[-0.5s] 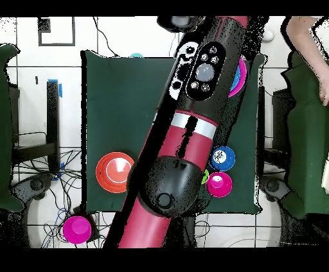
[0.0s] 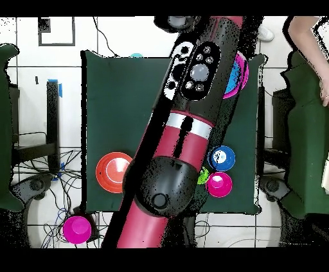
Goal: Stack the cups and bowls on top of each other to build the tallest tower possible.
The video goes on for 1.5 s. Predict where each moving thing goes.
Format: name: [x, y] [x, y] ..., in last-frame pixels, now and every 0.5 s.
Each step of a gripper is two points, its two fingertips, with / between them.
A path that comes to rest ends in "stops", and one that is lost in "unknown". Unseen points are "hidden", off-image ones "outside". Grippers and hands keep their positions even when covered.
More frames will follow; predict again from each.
gripper: [187, 24]/[199, 25] [181, 25]/[193, 26] [177, 24]/[189, 24] [154, 34]/[166, 34]

